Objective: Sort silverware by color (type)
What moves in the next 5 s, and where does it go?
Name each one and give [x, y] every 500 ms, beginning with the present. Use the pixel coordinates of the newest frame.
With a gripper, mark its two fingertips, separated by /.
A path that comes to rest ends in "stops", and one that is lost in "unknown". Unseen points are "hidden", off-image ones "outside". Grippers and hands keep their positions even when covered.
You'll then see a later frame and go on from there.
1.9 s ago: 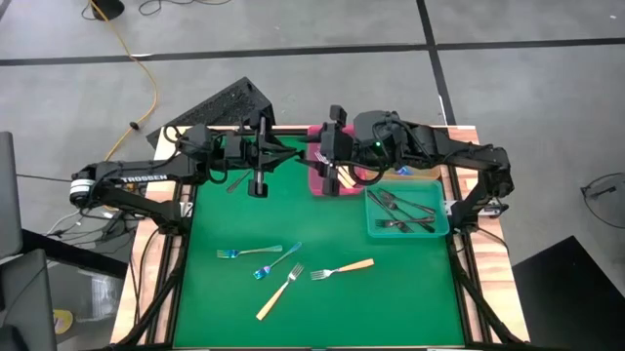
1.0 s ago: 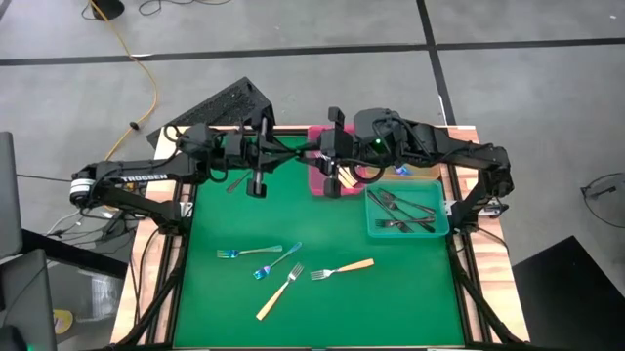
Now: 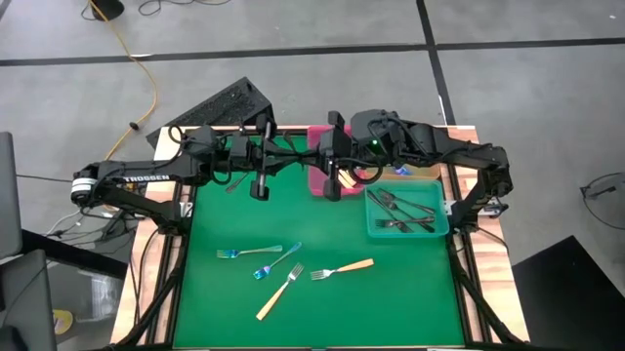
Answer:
black fork: [298, 154] [299, 146] [313, 125] [319, 167] [322, 193] [329, 187] [341, 162] [370, 161] [392, 185] [401, 203] [402, 208]
robot's left gripper: [299, 159]/[299, 159] [301, 149]/[301, 155] [302, 140]/[304, 150] [300, 145]/[300, 155] [298, 154]/[296, 164] [295, 163]/[290, 173] [299, 166]/[295, 175] [303, 164]/[301, 172] stops
robot's right gripper: [296, 157]/[296, 155] [300, 150]/[301, 148] [312, 136]/[312, 134] [319, 180]/[319, 179] [333, 206]/[332, 205] [321, 206]/[320, 205] [336, 186]/[336, 185] [380, 166]/[380, 165] [397, 186]/[398, 185] [408, 200]/[409, 199] [410, 208]/[411, 207]

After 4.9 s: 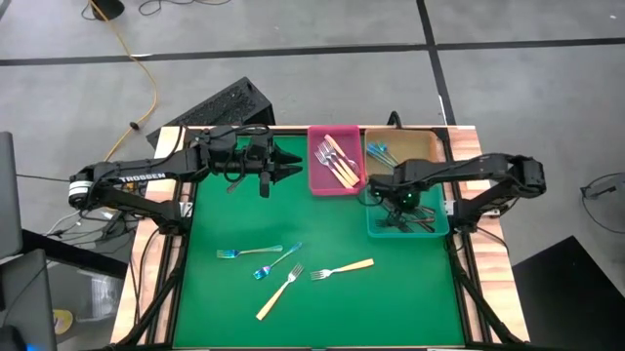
robot's left gripper: [302, 160]/[302, 167] [302, 161]/[302, 169] [302, 161]/[302, 169] [302, 162]/[302, 170] [302, 162]/[302, 169] [301, 163]/[301, 170] [278, 185]/[278, 192] [266, 214]/[265, 221] [261, 233]/[261, 241] [262, 230]/[263, 238] [263, 227]/[264, 235]
robot's right gripper: [408, 207]/[409, 206] [414, 215]/[414, 214] [411, 217]/[412, 216] [412, 220]/[413, 218] [408, 221]/[411, 215] [404, 220]/[409, 211] [393, 209]/[399, 201] [385, 198]/[390, 190] [369, 215]/[372, 205] [355, 253]/[354, 242] [337, 272]/[336, 261]

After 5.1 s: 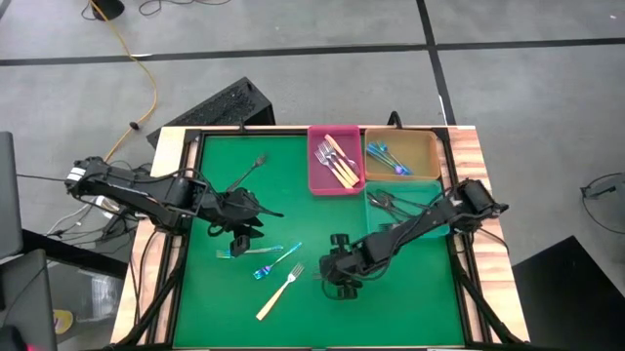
wooden-handled fork: [343, 269] [343, 269] [343, 269] [343, 269] [343, 269] [346, 268] [352, 253] [347, 230] [339, 210] [332, 187] [331, 165]
robot's left gripper: [263, 227]/[263, 235] [261, 232]/[261, 241] [261, 233]/[261, 242] [261, 232]/[262, 241] [262, 229]/[262, 238] [262, 228]/[263, 237] [262, 224]/[264, 233] [263, 217]/[266, 225] [263, 208]/[267, 215] [262, 207]/[267, 214] [261, 197]/[266, 204]
robot's right gripper: [333, 275]/[332, 264] [339, 277]/[339, 266] [341, 274]/[341, 264] [342, 277]/[340, 267] [344, 272]/[343, 268] [344, 273]/[344, 271] [348, 256]/[349, 254] [343, 232]/[343, 230] [333, 210]/[334, 208] [324, 192]/[325, 190] [325, 159]/[326, 157]

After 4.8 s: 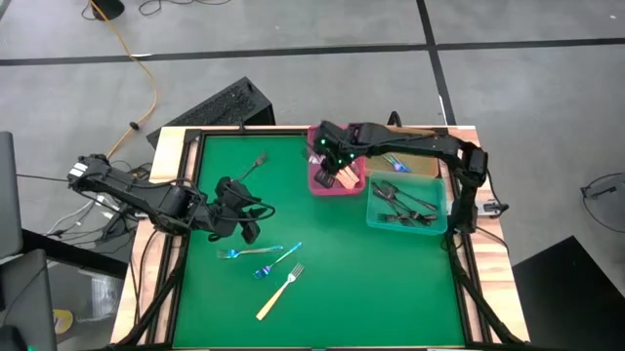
robot's left gripper: [262, 201]/[266, 208] [260, 197]/[265, 203] [260, 190]/[265, 196] [260, 191]/[266, 197] [260, 190]/[265, 197] [260, 190]/[265, 197] [260, 190]/[265, 197] [262, 199]/[266, 206] [251, 198]/[256, 204] [247, 182]/[252, 187] [251, 218]/[252, 226]
robot's right gripper: [323, 172]/[324, 171] [328, 149]/[329, 148] [327, 156]/[328, 155] [328, 161]/[330, 160] [331, 160]/[333, 158] [333, 161]/[335, 160] [332, 162]/[336, 159] [329, 160]/[333, 157] [320, 145]/[323, 140] [320, 143]/[323, 138] [329, 174]/[330, 167]

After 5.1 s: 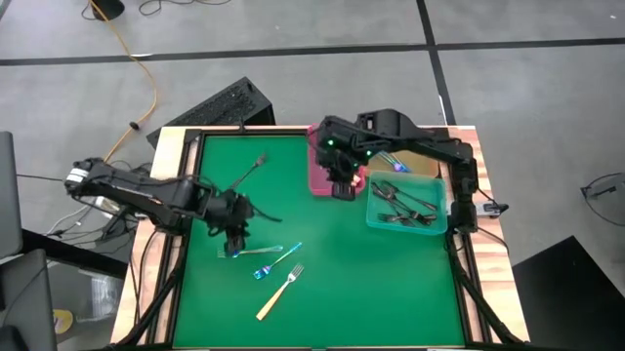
iridescent blue fork: [249, 252] [249, 252] [249, 252] [249, 252] [249, 252] [250, 250] [249, 248] [248, 245] [249, 246] [265, 260] [271, 251]
robot's left gripper: [248, 225]/[250, 233] [238, 242]/[241, 249] [236, 243]/[237, 250] [221, 251]/[227, 255] [212, 253]/[219, 256] [218, 256]/[225, 258] [227, 256]/[233, 258] [223, 262]/[229, 265] [233, 270]/[238, 272] [239, 270]/[239, 270] [244, 263]/[244, 263]

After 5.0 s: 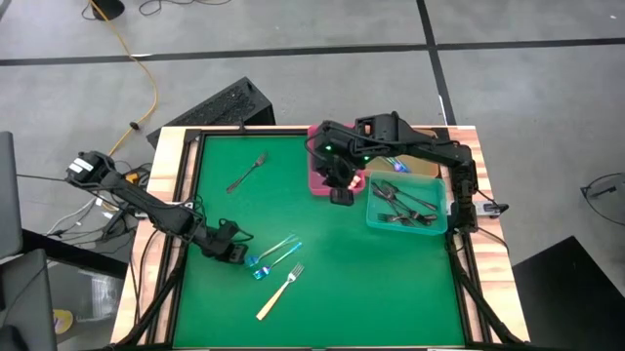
iridescent blue fork: [271, 251] [284, 244] [292, 237] [292, 233] stops
robot's left gripper: [244, 263]/[244, 263] [256, 249]/[256, 249] [263, 233]/[263, 233] [265, 223]/[265, 223] [265, 221]/[265, 221] [265, 220]/[265, 220] [263, 221]/[263, 221] [264, 219]/[264, 219] [262, 218]/[265, 218] [260, 216]/[267, 217] [246, 230]/[253, 231]
robot's right gripper: [325, 186]/[325, 179] [310, 200]/[308, 192] [290, 213]/[288, 206] [286, 221]/[284, 214] [286, 231]/[286, 224] [286, 239]/[288, 225] [282, 234]/[282, 221] stops

